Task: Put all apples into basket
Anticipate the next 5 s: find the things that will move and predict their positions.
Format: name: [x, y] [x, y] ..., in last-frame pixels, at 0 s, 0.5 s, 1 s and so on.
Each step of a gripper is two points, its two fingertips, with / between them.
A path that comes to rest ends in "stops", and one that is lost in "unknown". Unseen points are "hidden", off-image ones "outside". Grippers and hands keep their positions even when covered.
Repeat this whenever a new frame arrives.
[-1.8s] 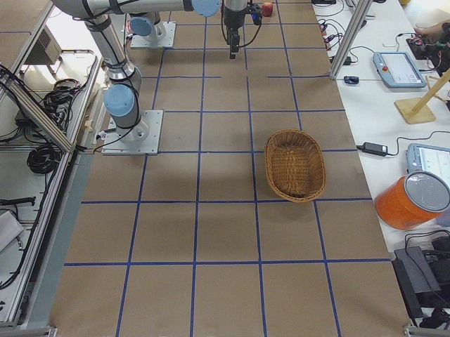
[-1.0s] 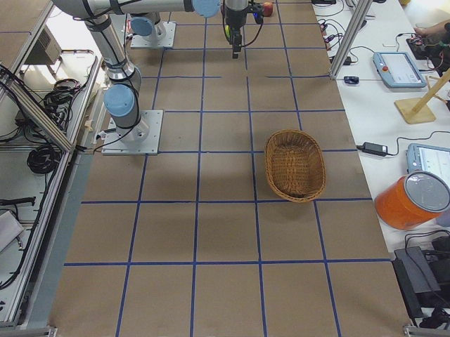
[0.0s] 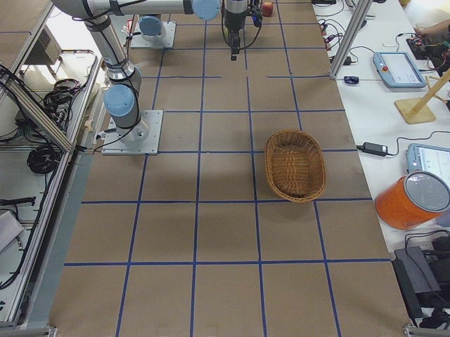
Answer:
green apple: [231, 30] [231, 30] hidden hidden hidden [248, 54] [248, 63] [249, 71] stops
robot's left gripper: [239, 18]/[238, 27] [234, 26]/[234, 35] [233, 26]/[234, 35] [231, 28]/[233, 35] [243, 30]/[249, 36] [246, 58]/[255, 64] [246, 64]/[256, 71] [250, 33]/[258, 41] outside/[247, 5] outside outside/[229, 5]
robot's right gripper: [231, 47]/[233, 61] [231, 47]/[234, 61] [231, 48]/[234, 61] [231, 48]/[234, 61] [231, 49]/[234, 62] [231, 56]/[233, 68] [232, 60]/[234, 72] [237, 63]/[238, 77] [244, 55]/[243, 68] [244, 57]/[243, 69] [246, 63]/[245, 75]

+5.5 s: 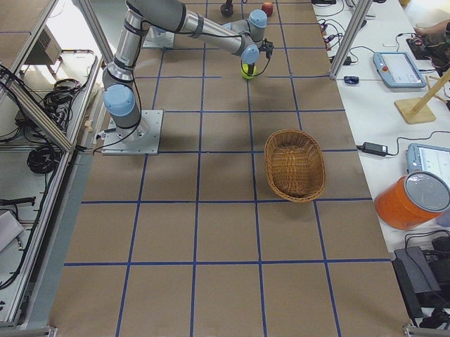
green apple: [249, 71] [251, 73] [265, 98] [279, 127] [290, 151] [291, 161] [292, 172] [292, 180] stops
dark purple apple: [226, 10] [231, 12] [235, 31] [240, 53] [243, 68] [244, 69] stops
robot's left gripper: [227, 7]/[226, 13] [230, 9]/[230, 15] [236, 20]/[239, 27] [238, 51]/[244, 57] [240, 69]/[247, 75] [249, 54]/[258, 60] [261, 18]/[266, 26] outside/[265, 6] outside/[264, 5] [267, 4]/[266, 11] [268, 6]/[266, 13]
robot's right gripper: [250, 63]/[249, 76] [252, 68]/[251, 79] [270, 73]/[268, 83] [289, 105]/[289, 117] [293, 154]/[296, 169] [292, 171]/[295, 186] [291, 168]/[295, 184] [284, 119]/[290, 134] [264, 72]/[272, 84] [243, 56]/[249, 67] [240, 59]/[247, 70]

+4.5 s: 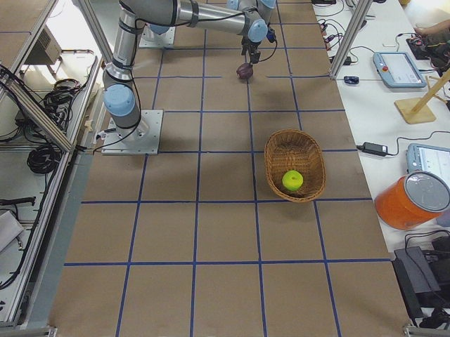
dark purple apple: [245, 71] [246, 71] [247, 71] [251, 75] [269, 99] [279, 120] [282, 138] [284, 157] [285, 164] stops
red apple: hidden hidden hidden [254, 15] [249, 36] [246, 52] [243, 62] [240, 71] [239, 75] stops
robot's left gripper: [267, 4]/[266, 12] [267, 6]/[266, 13] [262, 8]/[262, 13] [252, 16]/[254, 21] [249, 35]/[254, 41] [239, 59]/[245, 66] [242, 60]/[250, 68] [247, 35]/[255, 42] [238, 0]/[241, 9] outside outside
robot's right gripper: [242, 55]/[248, 67] [240, 60]/[247, 71] [240, 67]/[246, 78] [249, 69]/[254, 78] [270, 87]/[273, 98] [280, 126]/[282, 138] [282, 152]/[283, 164] [283, 160]/[283, 173] [288, 153]/[289, 169] [278, 106]/[281, 121] [262, 68]/[263, 83]

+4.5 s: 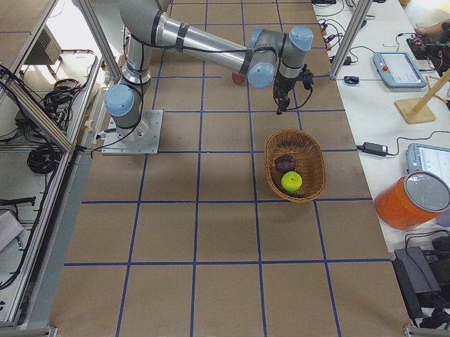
red apple: [239, 75] [239, 75] [239, 75] [239, 75] [239, 75] [243, 74] [247, 74] [262, 100] [277, 125] [281, 135] [285, 145]
robot's right gripper: [276, 101]/[279, 117] [260, 67]/[262, 81] [249, 64]/[250, 77] [242, 65]/[242, 78] [239, 66]/[239, 79] [238, 70]/[239, 80] [250, 72]/[249, 82] [268, 99]/[267, 110] [280, 123]/[280, 135] [285, 134]/[286, 146] [286, 140]/[288, 152]

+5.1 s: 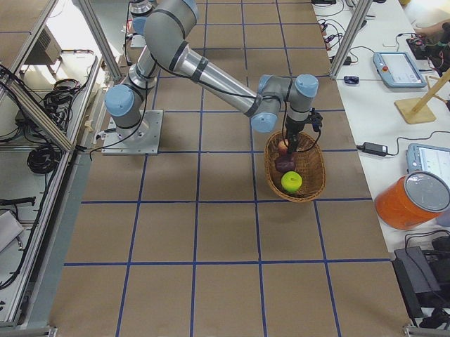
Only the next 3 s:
robot's right gripper: [287, 140]/[288, 153] [285, 131]/[286, 147] [262, 88]/[264, 103] [236, 53]/[237, 67] [231, 46]/[231, 60] stops

